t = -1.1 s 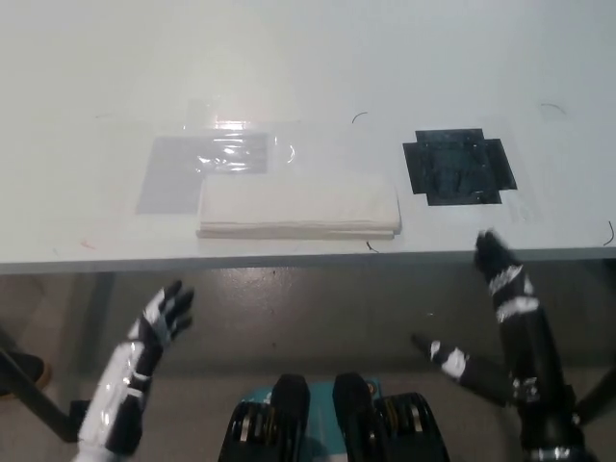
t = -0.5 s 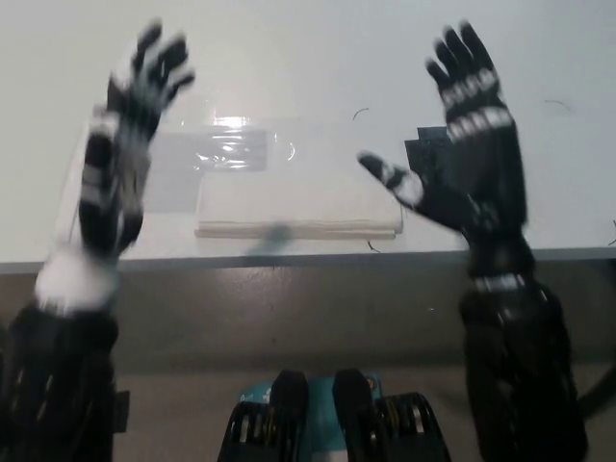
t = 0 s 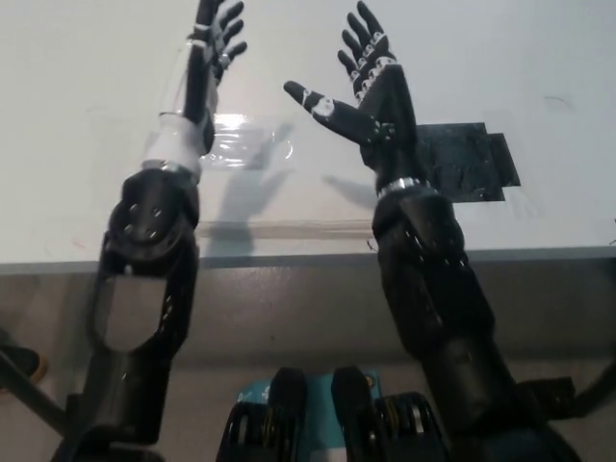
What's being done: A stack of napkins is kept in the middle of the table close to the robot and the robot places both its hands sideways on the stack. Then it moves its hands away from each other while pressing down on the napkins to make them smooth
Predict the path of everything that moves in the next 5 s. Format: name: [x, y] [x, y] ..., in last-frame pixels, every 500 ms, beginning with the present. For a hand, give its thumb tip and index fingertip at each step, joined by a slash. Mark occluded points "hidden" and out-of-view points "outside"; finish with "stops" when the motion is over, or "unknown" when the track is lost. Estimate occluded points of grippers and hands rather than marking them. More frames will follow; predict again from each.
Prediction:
left robot hand: [208, 0]/[224, 0] [249, 14]/[260, 30] [246, 37]/[265, 63] [237, 58]/[262, 83] [226, 58]/[255, 79] [236, 86]/[262, 103] [234, 105]/[259, 115] [195, 111]/[224, 115] [112, 116]/[145, 117] [76, 115]/[111, 100] [88, 210]/[122, 186]
right robot hand: [287, 86]/[361, 3] [281, 79]/[347, 33] [311, 68]/[367, 57] [299, 82]/[351, 78] [291, 87]/[341, 84] [293, 117]/[338, 110] [305, 139]/[347, 127] [337, 135]/[375, 121] [395, 132]/[435, 116] [426, 143]/[473, 115] [480, 195]/[545, 143]

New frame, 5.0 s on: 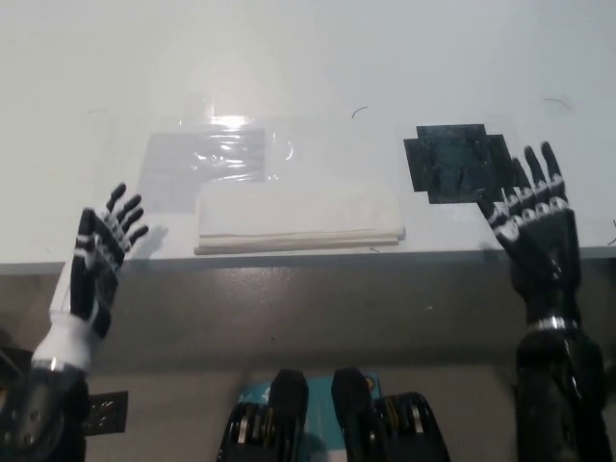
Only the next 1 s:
left robot hand: [88, 210]/[122, 186] [107, 309]/[141, 272] [121, 329]/[152, 294]
right robot hand: [480, 195]/[545, 143] [489, 334]/[573, 242] [447, 386]/[517, 287]

